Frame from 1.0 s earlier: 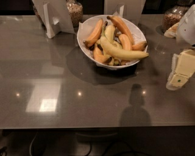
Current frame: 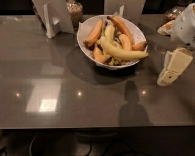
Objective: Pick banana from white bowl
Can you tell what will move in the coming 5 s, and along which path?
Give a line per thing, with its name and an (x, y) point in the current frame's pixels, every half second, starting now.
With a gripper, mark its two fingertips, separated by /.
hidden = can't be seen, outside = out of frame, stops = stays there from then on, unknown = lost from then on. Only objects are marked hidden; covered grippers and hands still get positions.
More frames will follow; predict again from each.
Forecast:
long yellow banana: (118, 52) (118, 52) (118, 52) (118, 52) (118, 52) (118, 52) (118, 52) (118, 52) (118, 52) (118, 49) (119, 42)
robot gripper with cream fingers: (160, 84)/(158, 31) (144, 74)/(145, 24) (138, 72)/(140, 21) (133, 72)/(135, 24) (123, 69)/(124, 31) (119, 62)/(119, 39) (116, 61)/(118, 40) (114, 60)/(116, 42) (115, 59)/(117, 45) (115, 57)/(117, 42) (116, 52)/(118, 36)

